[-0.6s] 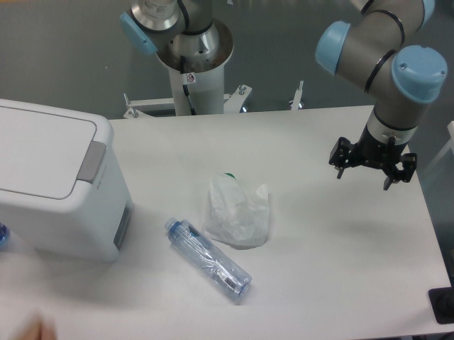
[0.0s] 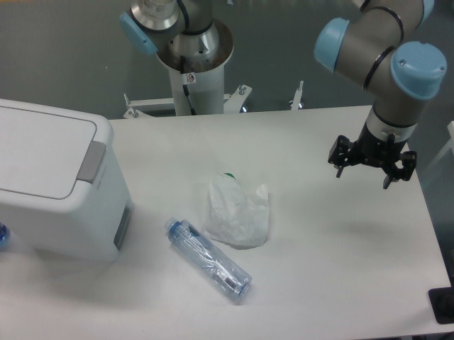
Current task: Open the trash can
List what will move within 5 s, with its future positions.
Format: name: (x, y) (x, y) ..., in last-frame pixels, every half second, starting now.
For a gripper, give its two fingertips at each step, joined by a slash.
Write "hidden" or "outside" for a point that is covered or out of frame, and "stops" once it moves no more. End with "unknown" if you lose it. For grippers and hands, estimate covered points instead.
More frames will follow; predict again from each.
gripper: (384, 184)/(341, 174) (369, 187)/(325, 177) (344, 193)/(299, 189) (286, 206)/(240, 200) (209, 193)/(160, 181) (154, 178)/(103, 161) (131, 176)/(81, 159) (132, 173)/(82, 156) (134, 176)/(84, 160) (139, 178)/(89, 162) (141, 180)/(92, 164)

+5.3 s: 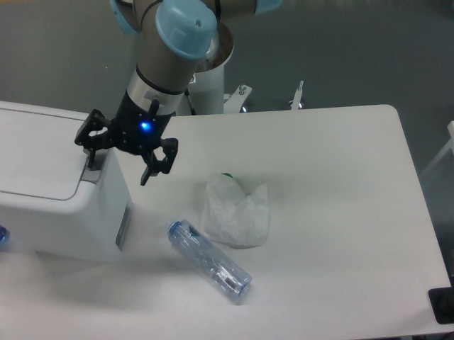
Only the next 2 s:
gripper: (141, 180)/(92, 165) (149, 182)/(99, 167) (152, 182)/(102, 167) (214, 182)/(162, 171) (308, 198)/(259, 192)

